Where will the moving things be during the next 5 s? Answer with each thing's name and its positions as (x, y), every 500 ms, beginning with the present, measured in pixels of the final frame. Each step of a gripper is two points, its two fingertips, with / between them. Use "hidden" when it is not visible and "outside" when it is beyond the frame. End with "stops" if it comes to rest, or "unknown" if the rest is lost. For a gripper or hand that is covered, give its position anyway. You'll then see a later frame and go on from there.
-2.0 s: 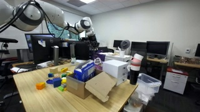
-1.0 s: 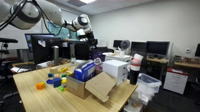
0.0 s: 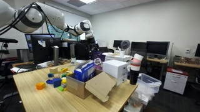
purple snack bag: (98, 62) (98, 62) (98, 62) (98, 62) (98, 62) (97, 62) (94, 62) (94, 60) (95, 56) (95, 52) (96, 50)
gripper: (92, 55)/(98, 53) (91, 58)/(97, 56) (92, 58)/(96, 57) (94, 58)/(94, 58) (94, 58)/(94, 58) (94, 57)/(94, 57) (94, 55)/(94, 55) (94, 54)/(94, 54) (95, 50)/(95, 50) (95, 46)/(95, 46) (95, 45)/(95, 45)

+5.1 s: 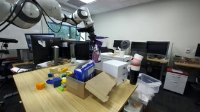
purple snack bag: (96, 50) (96, 48) (97, 47) (97, 45) (97, 45) (95, 46) (91, 46) (91, 47) (91, 47) (91, 49) (91, 52)
gripper: (95, 44)/(95, 44) (96, 42)/(96, 42) (95, 41)/(95, 40) (96, 39)/(96, 39) (95, 39)/(95, 39) (93, 38)/(93, 38) (90, 38)/(90, 38) (88, 39)/(88, 39) (91, 38)/(91, 38) (93, 39)/(93, 39) (92, 43)/(92, 43)

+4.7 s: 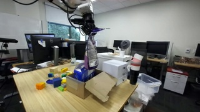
purple snack bag: (91, 50) (90, 53) (89, 54) (90, 55) (89, 55) (88, 53) (86, 51) (87, 51) (88, 51) (89, 52) (88, 55)
gripper: (92, 41)/(93, 41) (91, 44)/(92, 44) (89, 45)/(90, 45) (87, 47)/(87, 47) (87, 48)/(87, 48) (87, 46)/(88, 46) (88, 43)/(88, 43) (90, 42)/(90, 42) (91, 41)/(92, 41) (92, 42)/(93, 42) (92, 45)/(92, 45)

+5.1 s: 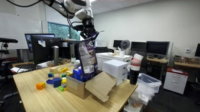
purple snack bag: (88, 57) (88, 58) (88, 60) (87, 62) (86, 63) (86, 65) (86, 64) (86, 66) (87, 67) (87, 66) (88, 64)
gripper: (92, 46)/(92, 46) (92, 48)/(92, 48) (90, 50)/(90, 50) (88, 53)/(88, 53) (86, 56)/(87, 56) (85, 55)/(86, 55) (86, 55)/(86, 55) (88, 60)/(88, 60) (89, 61)/(89, 61) (89, 61)/(89, 61) (90, 57)/(90, 57)

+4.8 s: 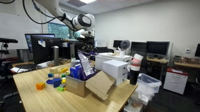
gripper: (89, 59)/(89, 59) (90, 54)/(90, 54) (90, 55)/(90, 55) (88, 60)/(88, 60) (85, 60)/(88, 60) (82, 55)/(89, 55) (81, 52)/(89, 52) (81, 54)/(87, 53) (81, 56)/(84, 55) (79, 55)/(79, 54) (78, 53)/(75, 53)

